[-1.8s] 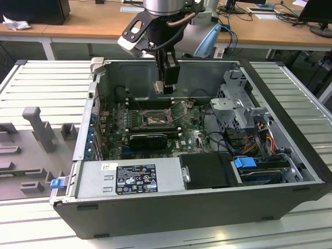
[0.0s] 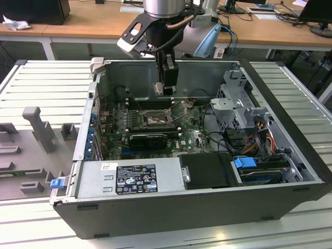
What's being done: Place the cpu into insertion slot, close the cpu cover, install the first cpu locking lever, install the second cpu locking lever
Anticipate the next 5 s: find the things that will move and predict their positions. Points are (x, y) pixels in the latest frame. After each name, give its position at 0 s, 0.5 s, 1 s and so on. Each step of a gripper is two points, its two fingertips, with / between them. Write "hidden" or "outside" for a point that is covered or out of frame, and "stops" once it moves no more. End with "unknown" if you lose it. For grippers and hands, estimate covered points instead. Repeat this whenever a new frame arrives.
square silver CPU: (164, 89) (163, 93) (163, 98) (162, 102) (162, 103) (162, 104) (162, 105) (162, 106) (161, 108) (159, 109) (158, 110)
gripper: (167, 95)/(164, 84) (166, 99)/(164, 88) (166, 103)/(164, 92) (165, 107)/(163, 96) (165, 110)/(163, 99) (165, 111)/(163, 99) (164, 111)/(163, 100) (164, 113)/(162, 102) (163, 114)/(162, 103) (160, 115)/(158, 104) (159, 116)/(157, 106)

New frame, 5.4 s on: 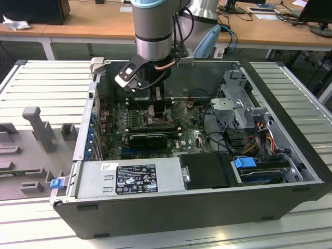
gripper: (159, 117)/(157, 107) (158, 119)/(157, 109) (157, 122)/(156, 112) (157, 123)/(156, 112) (157, 123)/(156, 113) (157, 123)/(156, 113) (157, 124)/(156, 113) (157, 124)/(156, 113) (157, 124)/(156, 112) (157, 121)/(156, 112) (157, 115)/(157, 115)

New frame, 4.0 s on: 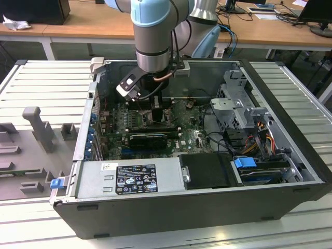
gripper: (157, 124)/(156, 112) (157, 121)/(156, 112) (157, 115)/(157, 115) (157, 112)/(157, 112) (160, 111)/(160, 111) (161, 105)/(161, 105) (162, 100)/(162, 100) (166, 102)/(165, 102) (172, 102)/(172, 102) (179, 102)/(179, 102) (183, 103)/(183, 103)

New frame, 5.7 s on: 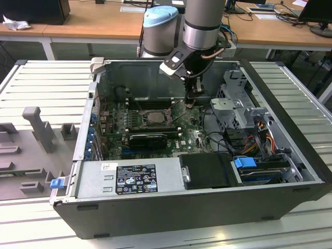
metal CPU cover frame: (177, 111) (177, 111) (176, 110) (173, 109) (169, 109) (166, 109) (163, 110) (159, 113) (157, 115) stops
gripper: (189, 104)/(189, 103) (191, 105)/(191, 105) (188, 106)/(188, 106) (182, 106)/(182, 106) (175, 107)/(174, 107) (170, 107)/(170, 107) (168, 109)/(168, 109) (162, 111)/(162, 111) (157, 112)/(157, 111) (155, 111)/(155, 111) (156, 108)/(156, 108)

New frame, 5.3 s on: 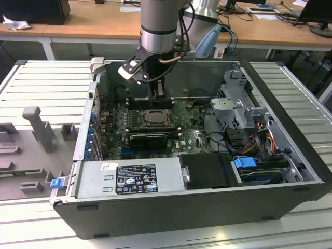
gripper: (156, 106)/(156, 106) (156, 99)/(156, 99) (156, 95)/(156, 95) stops

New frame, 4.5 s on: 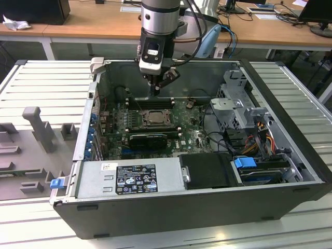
gripper: (155, 95)/(155, 95) (154, 95)/(154, 95) (154, 96)/(154, 95) (154, 96)/(154, 96) (154, 96)/(154, 96) (154, 96)/(154, 96) (154, 96)/(153, 96) (154, 97)/(153, 97) (154, 97)/(154, 97) (150, 98)/(149, 98) (140, 100)/(140, 100)

